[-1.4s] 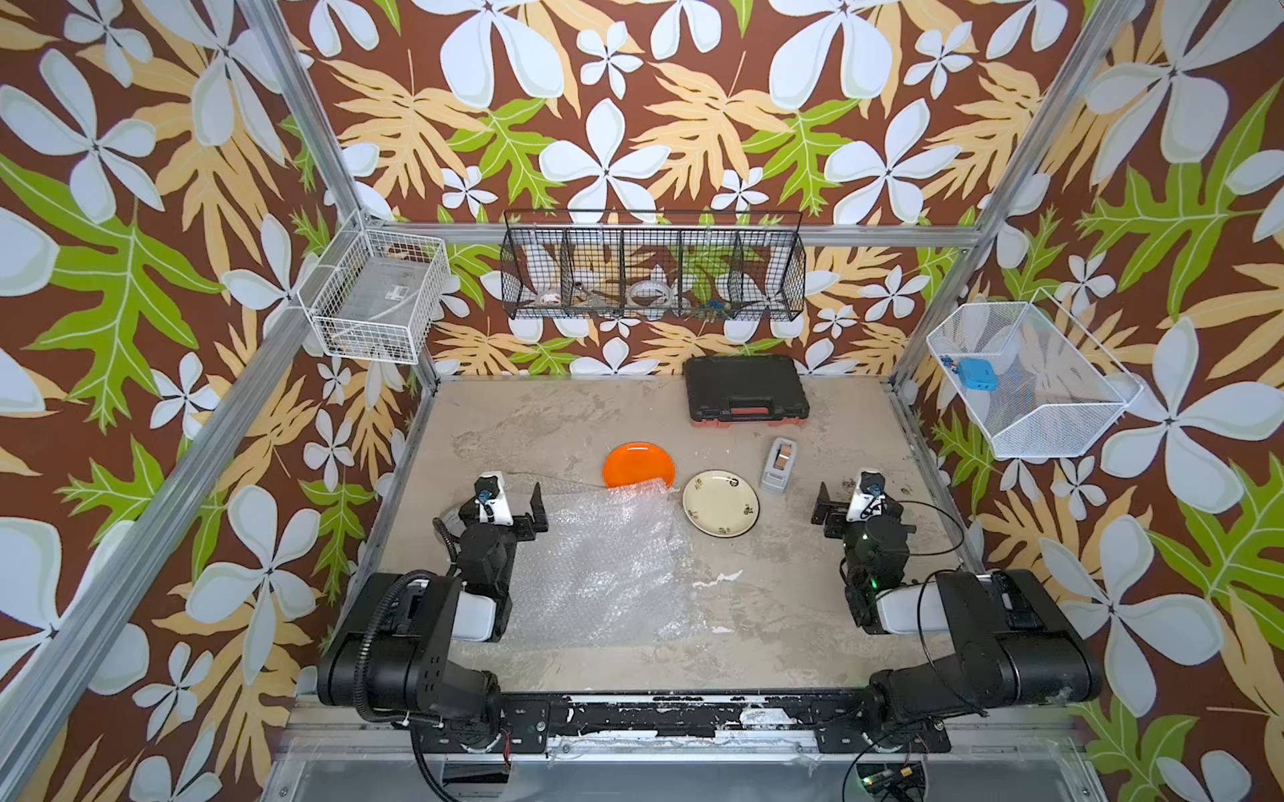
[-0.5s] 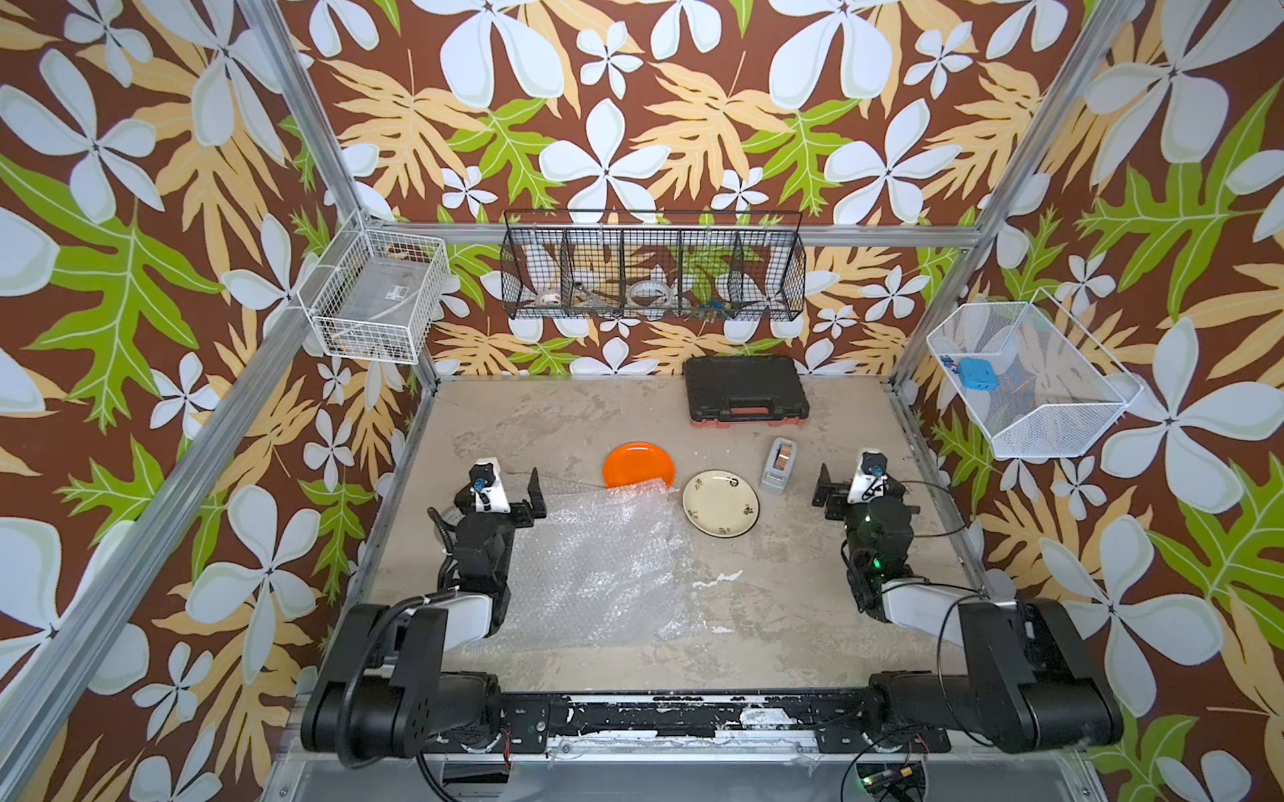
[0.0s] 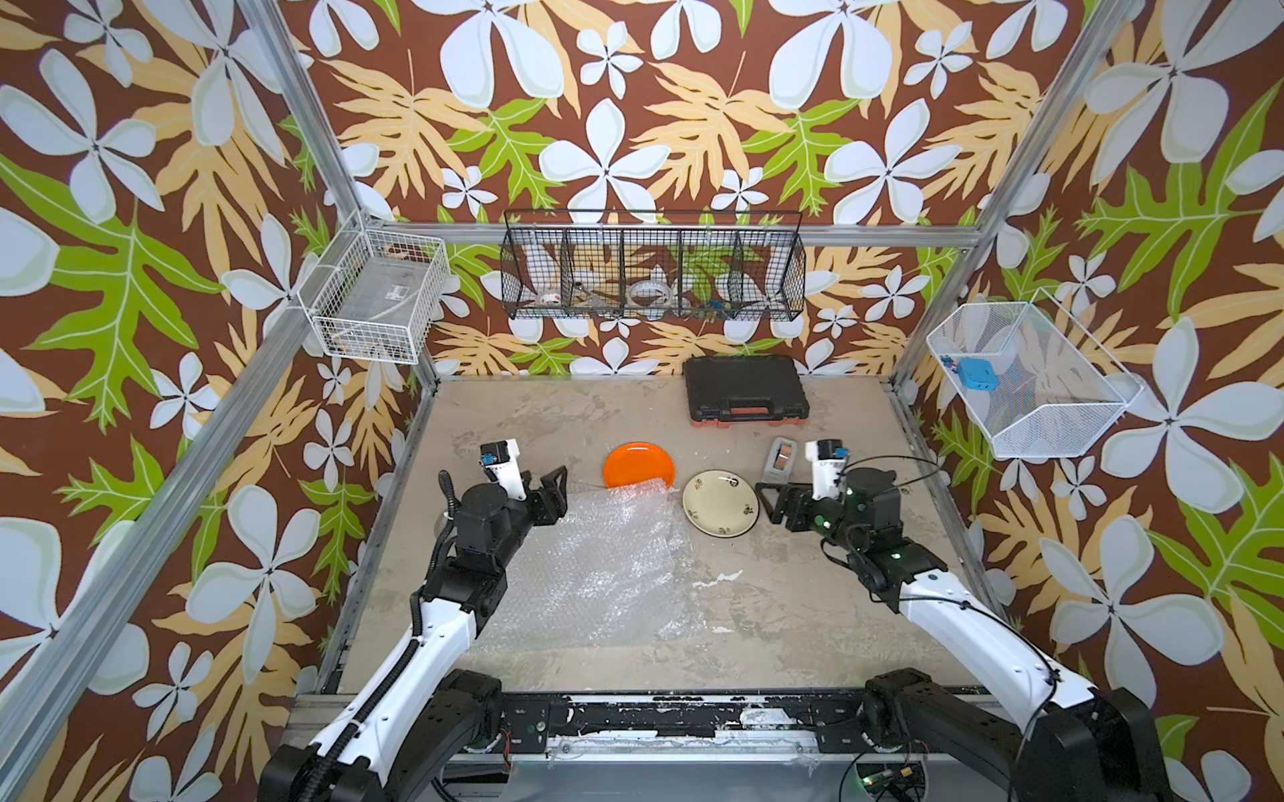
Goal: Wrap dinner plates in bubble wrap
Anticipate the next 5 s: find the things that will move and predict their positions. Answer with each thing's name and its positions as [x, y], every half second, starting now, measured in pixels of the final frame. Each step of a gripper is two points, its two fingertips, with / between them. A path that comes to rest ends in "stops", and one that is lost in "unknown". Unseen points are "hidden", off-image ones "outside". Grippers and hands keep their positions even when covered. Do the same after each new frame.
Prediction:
bubble wrap sheet: [590, 563] [591, 563] [591, 562] [612, 551] [658, 551] [676, 545] [688, 525] [670, 545] [673, 562] [676, 578] [670, 591]
bubble wrap sheet: [578, 563] [578, 563] [578, 563] [578, 563] [572, 561] [562, 547] [534, 449] [514, 447] [509, 445] stops
robot's left gripper: [530, 471]/[562, 467] [556, 527]/[585, 520] [553, 514]/[585, 508] [499, 492]/[543, 483] [490, 547]/[534, 535] [511, 525]/[518, 523] [476, 413]/[480, 411] [463, 415]/[490, 403] [554, 487]/[580, 481] [594, 576]/[616, 571] [576, 570]/[599, 568]
robot's right gripper: [755, 487]/[785, 486] [671, 571]/[693, 568] [658, 580]/[661, 580] [720, 558]/[721, 558] [778, 556]/[779, 557] [778, 553]/[779, 553] [776, 561]/[777, 561] [748, 606]/[749, 606] [764, 642]/[765, 642] [779, 581]/[805, 591] [765, 513]/[788, 523]

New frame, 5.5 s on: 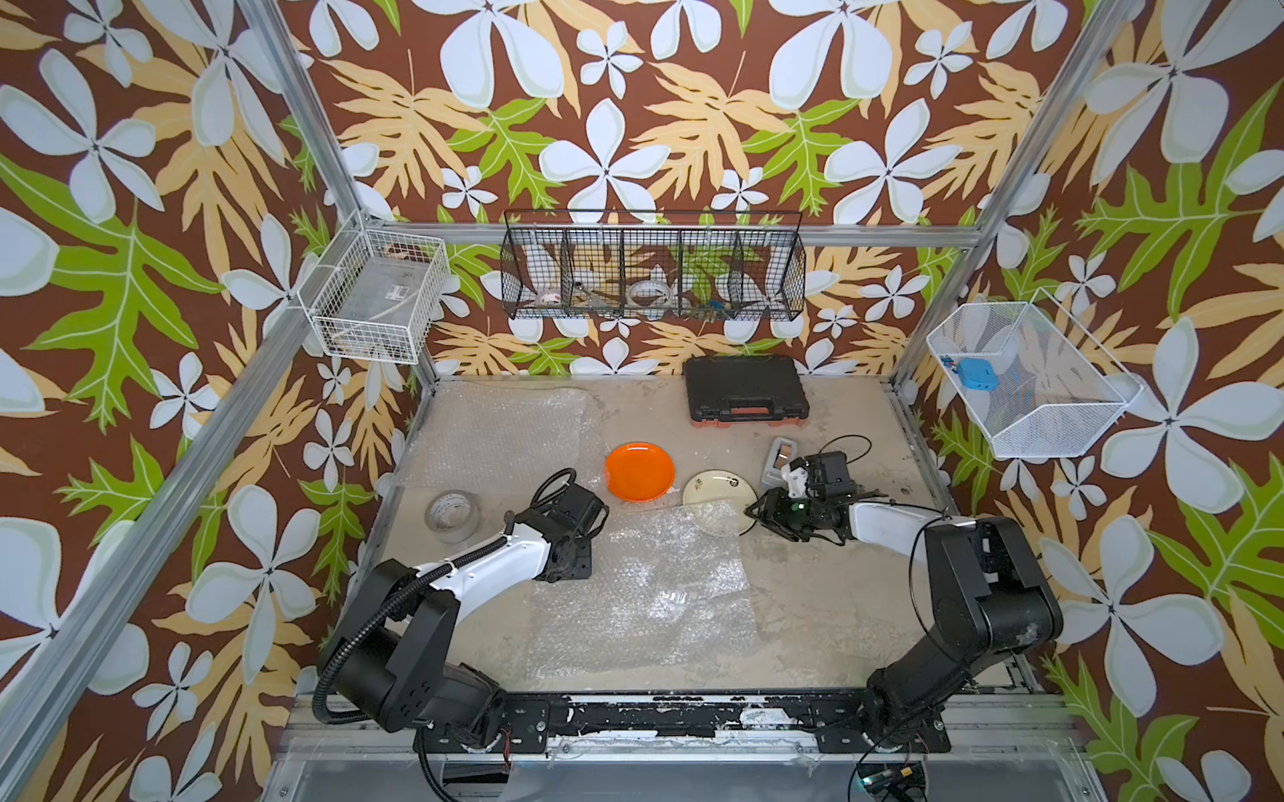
orange plate: [638, 471] [638, 471] [638, 471] [638, 471] [638, 471] [638, 471] [638, 471] [637, 471] [647, 473] [679, 538] [682, 576]
cream patterned plate: [720, 503] [714, 474] [710, 452] stops
bubble wrap sheet: [648, 589] [648, 589] [650, 586] [659, 587] [660, 587] [683, 578] stops
robot's left gripper: [555, 565]/[580, 563] [562, 572]/[586, 571] [578, 572]/[602, 572] [587, 549]/[612, 548] [580, 574]/[604, 572] [613, 575]/[632, 572] [579, 577]/[605, 574] [576, 591]/[605, 587] [581, 578]/[610, 572] [592, 572]/[616, 567] [594, 589]/[617, 585]
robot's right gripper: [747, 512]/[762, 521] [741, 500]/[742, 501] [739, 456]/[740, 457] [748, 468]/[763, 476] [750, 551]/[759, 555] [779, 502]/[797, 507] [681, 481]/[696, 488] [659, 482]/[672, 491] [673, 478]/[674, 479] [727, 566]/[727, 566] [713, 580]/[713, 580]

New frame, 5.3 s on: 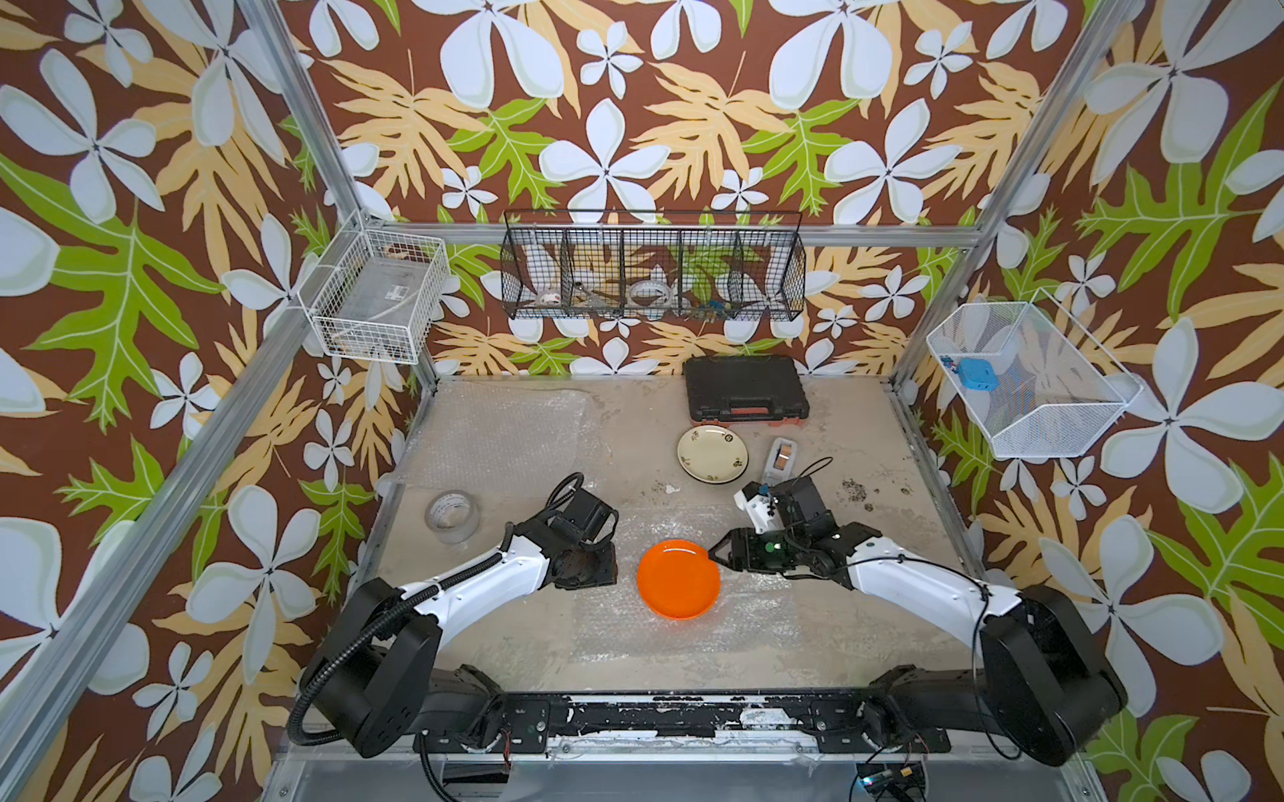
orange plate: [678, 577] [678, 577] [678, 577] [676, 576] [676, 570] [678, 561] [679, 556] stops
bubble wrap sheet: [684, 581] [684, 581] [684, 579] [681, 572] [678, 562] [678, 553] [678, 550] [678, 549] [679, 548] [680, 547] [694, 547]
robot's left gripper: [595, 574]/[618, 571] [598, 590]/[620, 585] [594, 593]/[617, 587] [590, 560]/[613, 555] [629, 557]/[643, 556] [679, 581]/[686, 580] stops
robot's right gripper: [708, 556]/[726, 558] [696, 659]/[696, 619] [707, 636]/[706, 614] [697, 611]/[697, 611] [696, 577]/[696, 577] [695, 576]/[695, 576] [703, 571]/[703, 571] [726, 531]/[741, 530] [725, 594]/[737, 594] [743, 536]/[753, 540] [782, 528]/[803, 542]

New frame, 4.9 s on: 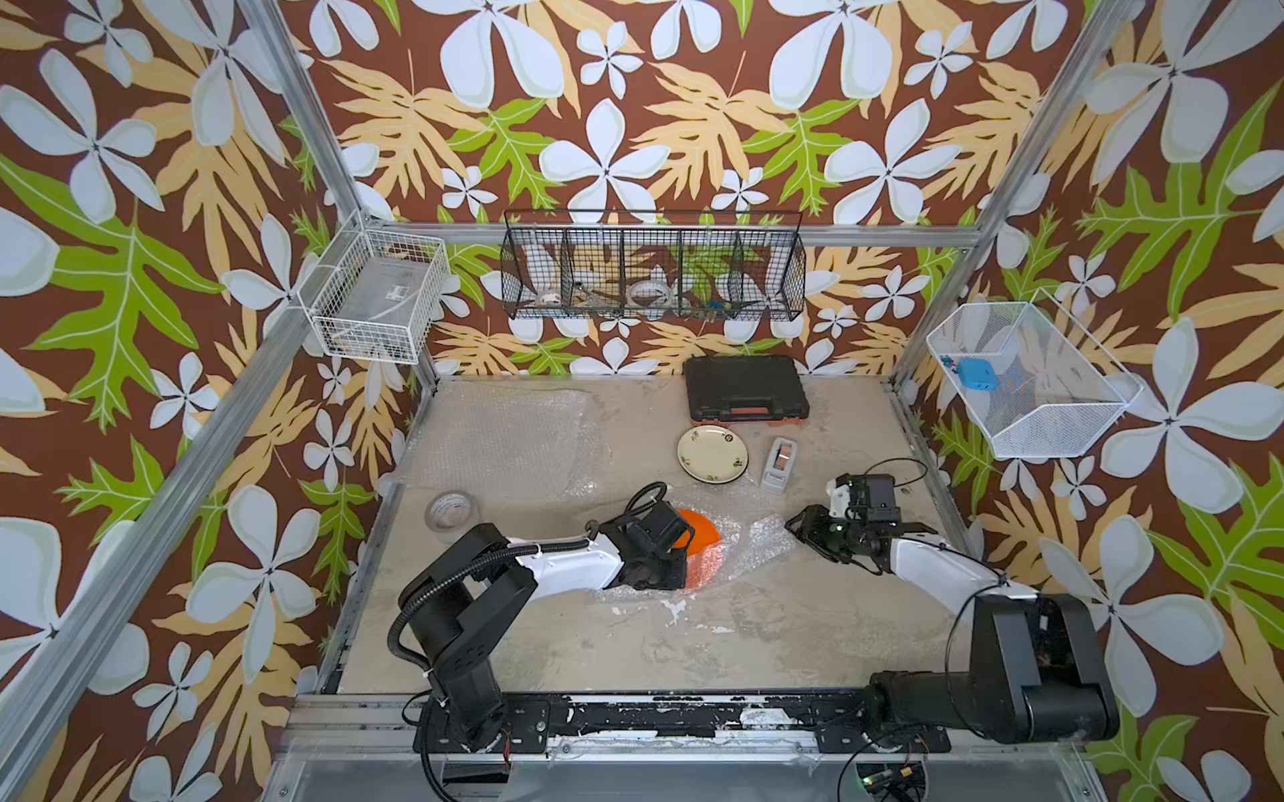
robot's right gripper: [787, 526]/[803, 537] [771, 541]/[785, 552] [782, 528]/[782, 528] [698, 553]/[698, 553] [676, 574]/[677, 574] [667, 572]/[667, 572] [668, 595]/[668, 595] [670, 588]/[672, 589] [694, 595]/[695, 595] [690, 596]/[691, 596] [694, 568]/[704, 572]

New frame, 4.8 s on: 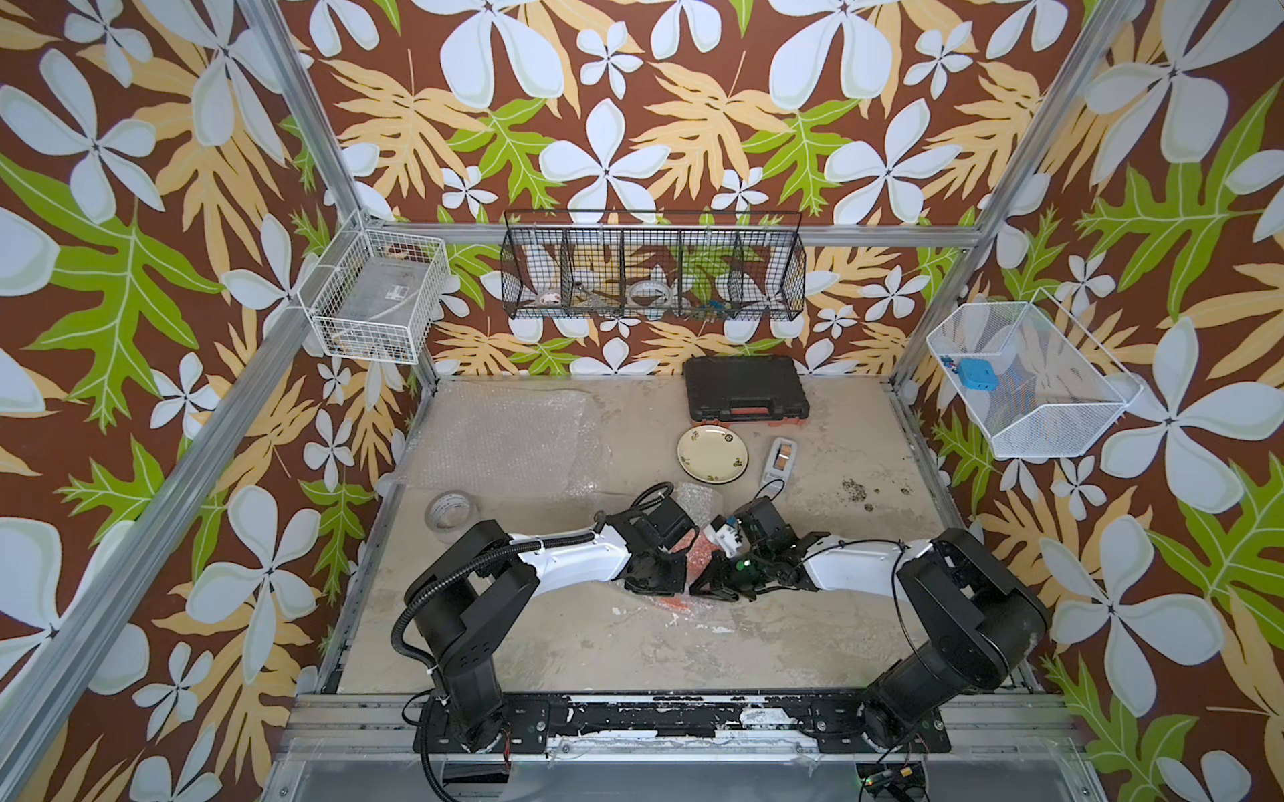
orange plate: [688, 567] [690, 565] [690, 565] [690, 565] [692, 565] [696, 569] [698, 591] stops
robot's right gripper: [691, 591]/[692, 592] [731, 508]/[750, 519] [711, 485]/[725, 494] [714, 492]/[718, 495] [720, 493]/[720, 493] [710, 552]/[710, 552] [694, 608]/[694, 609] [692, 608]/[692, 608] [693, 594]/[704, 596] [751, 503]/[766, 513] [728, 491]/[740, 499]

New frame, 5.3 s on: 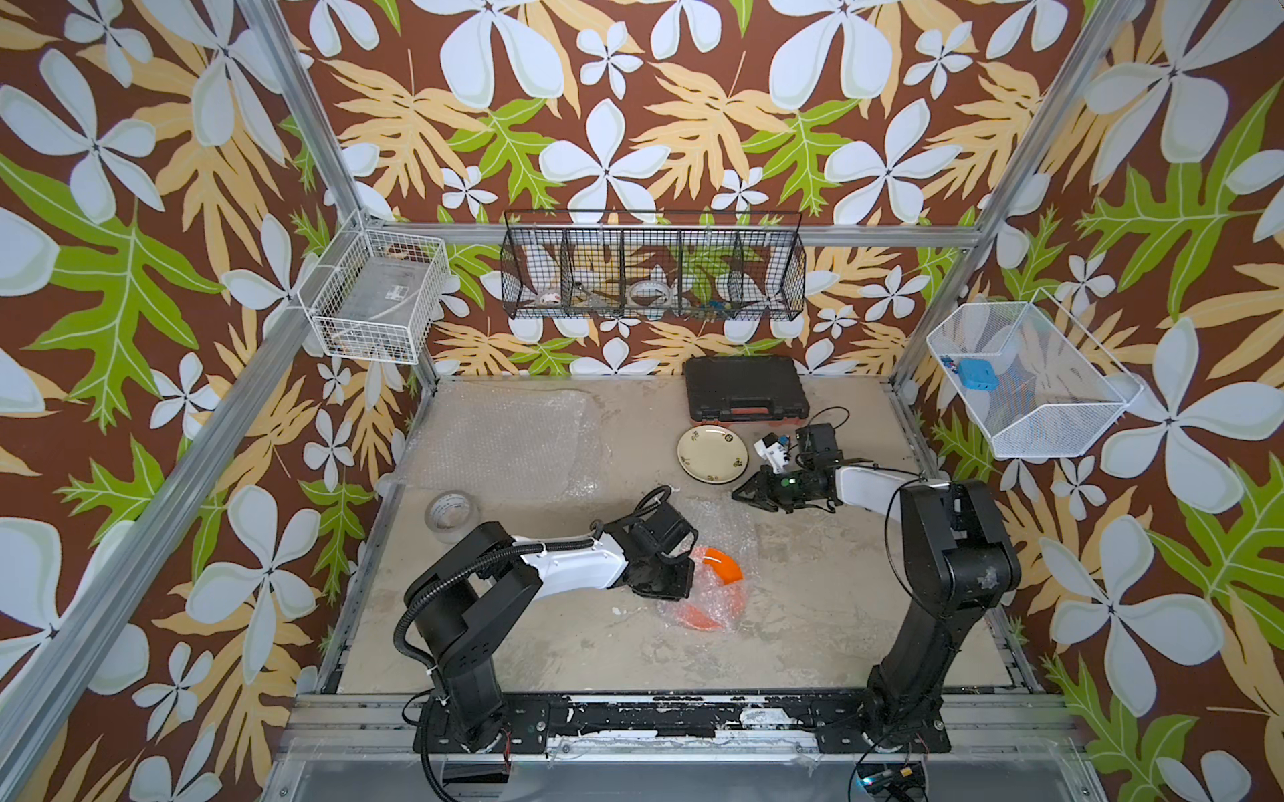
bubble wrap sheet: [698, 567] [699, 573] [700, 587] [700, 591] [696, 593] [698, 595] [698, 595] [695, 594] [692, 593] [685, 592] [680, 591]
robot's left gripper: [682, 594]/[684, 594] [682, 594]/[684, 594] [687, 593]/[688, 593] [689, 594]/[690, 594] [690, 563]/[692, 563] [691, 614]/[693, 614] [696, 612]/[698, 612] [668, 545]/[683, 543] [652, 539]/[678, 536] [675, 542]/[675, 542] [685, 585]/[686, 585]
robot's right gripper: [733, 495]/[735, 497] [732, 501]/[733, 501] [711, 588]/[712, 588] [701, 630]/[701, 631] [698, 632]/[698, 632] [701, 622]/[710, 625] [709, 614]/[712, 615] [707, 624]/[707, 624] [708, 624]/[708, 624] [698, 625]/[698, 625] [689, 616]/[689, 616]

